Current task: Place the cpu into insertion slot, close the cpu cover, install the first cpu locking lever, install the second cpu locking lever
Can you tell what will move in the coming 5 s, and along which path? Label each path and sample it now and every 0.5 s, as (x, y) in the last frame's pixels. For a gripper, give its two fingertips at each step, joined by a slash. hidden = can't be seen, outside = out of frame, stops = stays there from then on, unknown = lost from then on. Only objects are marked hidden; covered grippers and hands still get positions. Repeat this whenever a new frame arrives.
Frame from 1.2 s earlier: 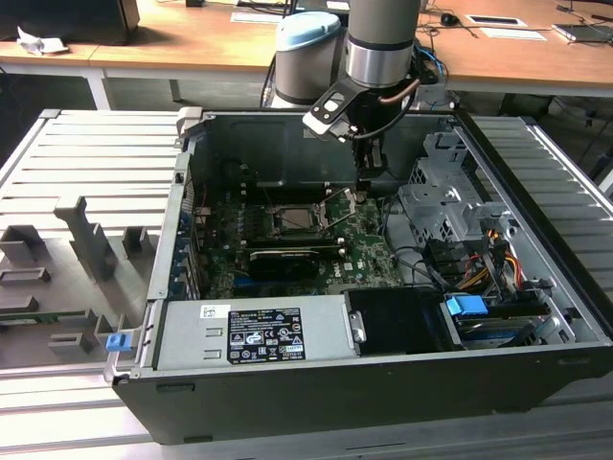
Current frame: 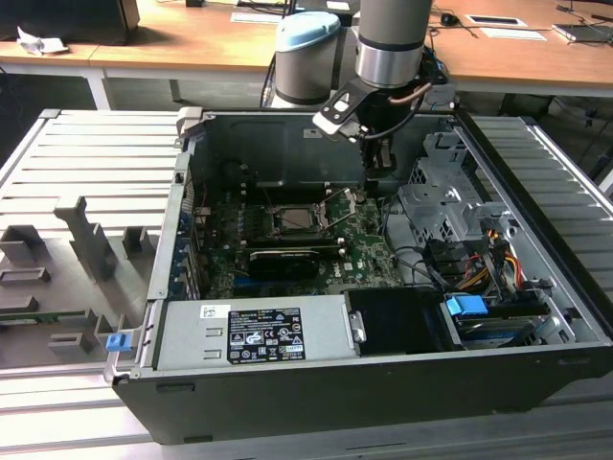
gripper: (369, 191)/(369, 191) (372, 191)/(372, 191) (377, 194)/(377, 193) (376, 197)/(375, 197) (373, 200)/(373, 200) (369, 201)/(369, 201) (362, 202)/(362, 202) (359, 203)/(359, 202) (356, 203)/(356, 202) stops

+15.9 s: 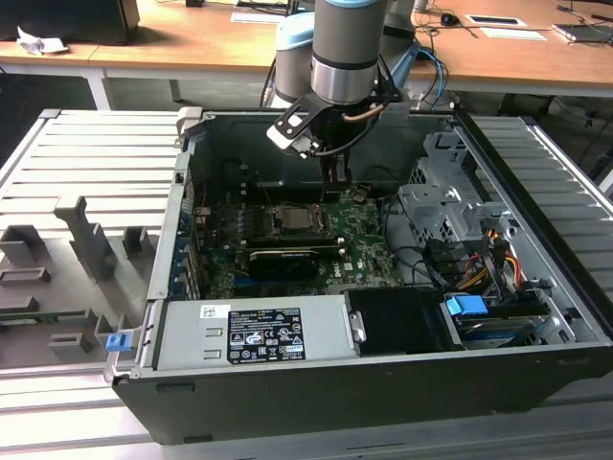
metal CPU cover frame: (314, 205) (303, 215) (298, 219) stops
gripper: (329, 203)/(329, 203) (327, 204)/(327, 204) (318, 207)/(318, 207) (311, 207)/(311, 207) (305, 207)/(305, 207) (299, 208)/(299, 207) (297, 208)/(297, 207) (297, 207)/(296, 206) stops

